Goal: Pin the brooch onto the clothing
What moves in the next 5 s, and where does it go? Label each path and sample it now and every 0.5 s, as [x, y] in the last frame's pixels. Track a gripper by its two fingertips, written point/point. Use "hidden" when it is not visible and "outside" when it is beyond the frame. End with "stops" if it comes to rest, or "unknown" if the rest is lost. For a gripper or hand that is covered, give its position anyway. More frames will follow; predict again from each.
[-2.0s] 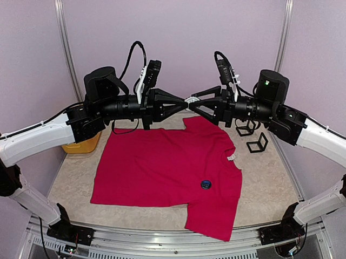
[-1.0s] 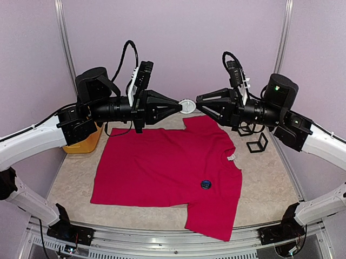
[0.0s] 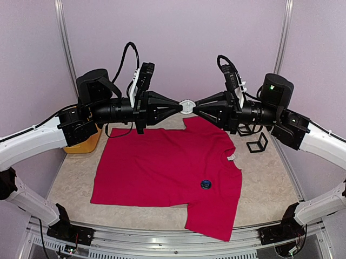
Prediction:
round green brooch with white back: [187, 107] [187, 106] [194, 118] [208, 141] [212, 149] [210, 150] [208, 153] [202, 160] [197, 171] [194, 175] [192, 179]
robot's left gripper: [182, 107]/[182, 107] [182, 107]/[182, 107] [146, 117]/[156, 118] [115, 170]/[125, 166] [167, 142]/[177, 151] [190, 175]/[192, 187] [189, 184]/[189, 185] [186, 173]/[188, 185] [186, 180]/[187, 184] stops
robot's right gripper: [193, 110]/[193, 106] [191, 108]/[191, 107] [204, 125]/[204, 125] [215, 152]/[215, 152] [214, 149]/[214, 149] [213, 150]/[213, 150] [212, 154]/[212, 154] [204, 160]/[205, 160] [202, 173]/[202, 173] [199, 174]/[199, 174] [195, 181]/[195, 180]

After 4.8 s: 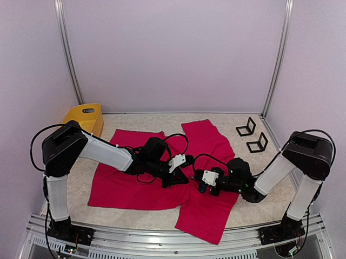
round dark blue brooch: [202, 188] [201, 192] [200, 194] stops
robot's left gripper: [188, 182]/[188, 182] [186, 181]/[187, 188] [185, 176]/[185, 182] [188, 180]/[188, 181] [188, 180]/[188, 181] [185, 181]/[185, 182] [183, 181]/[183, 181] stops
robot's right gripper: [196, 179]/[196, 179] [194, 182]/[195, 182] [194, 182]/[194, 182] [193, 182]/[193, 182] [195, 186]/[197, 178] [197, 190]/[199, 183] [198, 189]/[200, 182] [185, 186]/[187, 176] [184, 184]/[185, 180] [185, 182]/[186, 178] [185, 180]/[186, 177]

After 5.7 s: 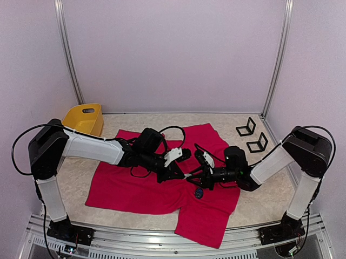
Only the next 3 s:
round green brooch with white back: [188, 176] [186, 181] [186, 187] [189, 182] [193, 172] stops
red T-shirt: [168, 178] [168, 178] [168, 178] [170, 174] [173, 168] stops
round dark blue brooch: [198, 193] [198, 193] [198, 194] [201, 187] [206, 177] [208, 176] [209, 179]
robot's left gripper: [184, 177]/[184, 178] [184, 186]/[184, 187] [187, 191]/[187, 203] [133, 154]/[141, 155] [125, 139]/[133, 138] [122, 142]/[130, 142] [115, 129]/[127, 128]
robot's right gripper: [187, 179]/[189, 174] [199, 169]/[203, 161] [215, 166]/[217, 165] [216, 152]/[217, 152] [221, 140]/[223, 139] [230, 189]/[230, 189] [241, 145]/[256, 146]

